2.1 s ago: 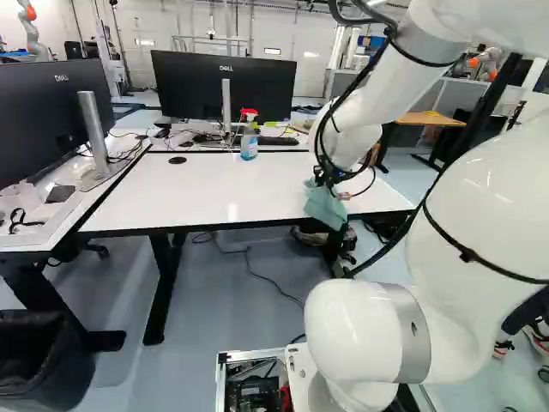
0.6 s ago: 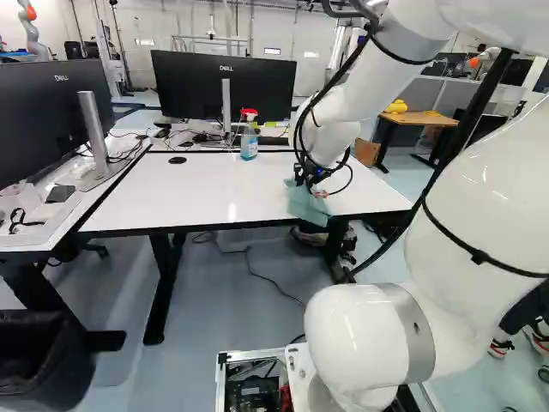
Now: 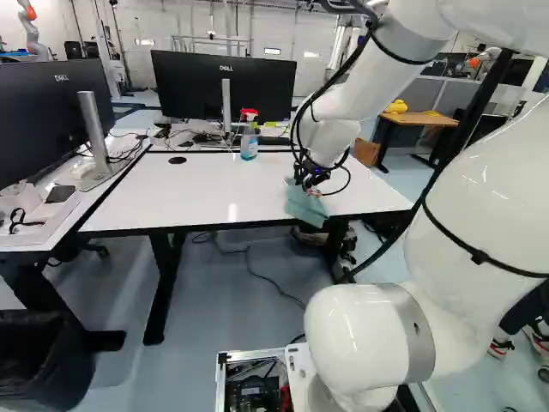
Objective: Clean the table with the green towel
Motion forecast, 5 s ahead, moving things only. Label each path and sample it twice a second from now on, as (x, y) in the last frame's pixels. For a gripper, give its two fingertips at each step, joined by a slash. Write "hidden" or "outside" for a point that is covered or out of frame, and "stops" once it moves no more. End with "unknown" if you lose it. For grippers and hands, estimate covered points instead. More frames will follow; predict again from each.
green towel: (305, 203) (305, 203) (308, 198) (319, 198) (329, 198) (340, 197) (343, 197) (343, 200) (342, 201) (341, 203) (338, 205)
robot's right gripper: (298, 187)/(302, 188) (298, 186)/(303, 187) (308, 180)/(312, 182) (321, 180)/(325, 182) (333, 181)/(337, 183) (347, 183)/(351, 185) (350, 184)/(355, 186) (349, 189)/(353, 191) (348, 190)/(352, 192) (347, 192)/(351, 195) (344, 196)/(348, 199)

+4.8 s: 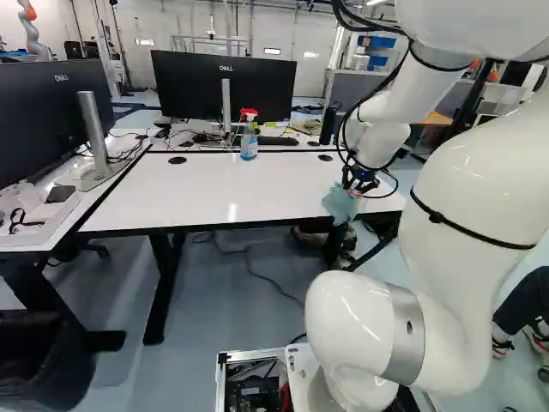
green towel: (340, 204) (334, 206) (329, 206) (325, 198) (326, 193) (334, 192) (335, 198) (332, 204) (324, 209) (319, 207) (314, 200)
robot's right gripper: (345, 194)/(349, 196) (339, 198)/(343, 201) (326, 192)/(330, 194) (318, 185)/(322, 187) (323, 182)/(327, 184) (335, 183)/(339, 185) (340, 189)/(344, 192) (339, 196)/(343, 199) (327, 197)/(331, 199) (315, 195)/(319, 197) (308, 188)/(313, 189)

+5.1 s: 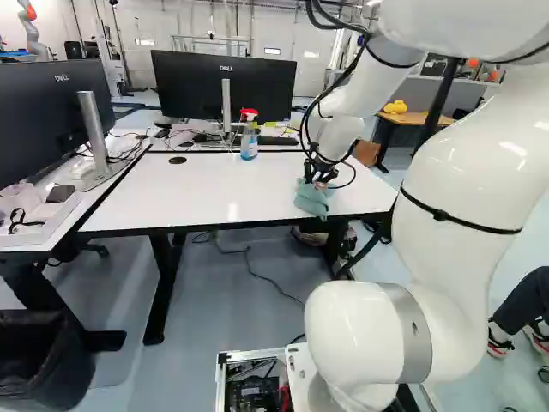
green towel: (313, 198) (317, 194) (317, 193) (316, 192) (315, 192) (313, 194) (308, 194) (299, 192) (291, 190) (286, 191) (282, 193)
robot's right gripper: (308, 186)/(312, 188) (315, 183)/(319, 185) (322, 182)/(326, 184) (319, 177)/(323, 179) (310, 179)/(315, 181) (307, 184)/(311, 185) (307, 184)/(311, 185) (300, 175)/(304, 177) (286, 174)/(291, 175) (279, 173)/(283, 175) (269, 169)/(294, 177)

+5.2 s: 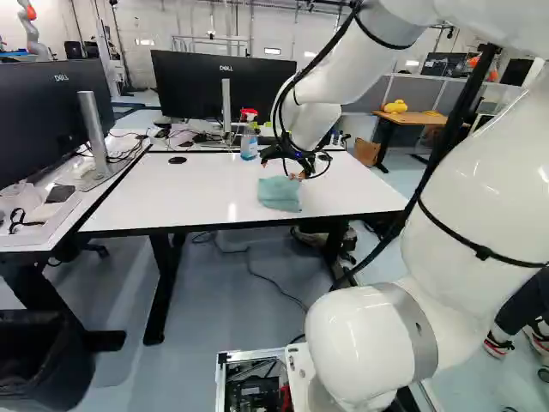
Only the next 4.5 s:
robot's right gripper: (266, 167)/(299, 177) (275, 165)/(307, 176) (283, 163)/(314, 175) (284, 165)/(316, 176) (286, 168)/(318, 178) (287, 173)/(320, 180) (287, 179)/(321, 183) (285, 183)/(320, 185) (283, 187)/(319, 187) (282, 188)/(319, 188)

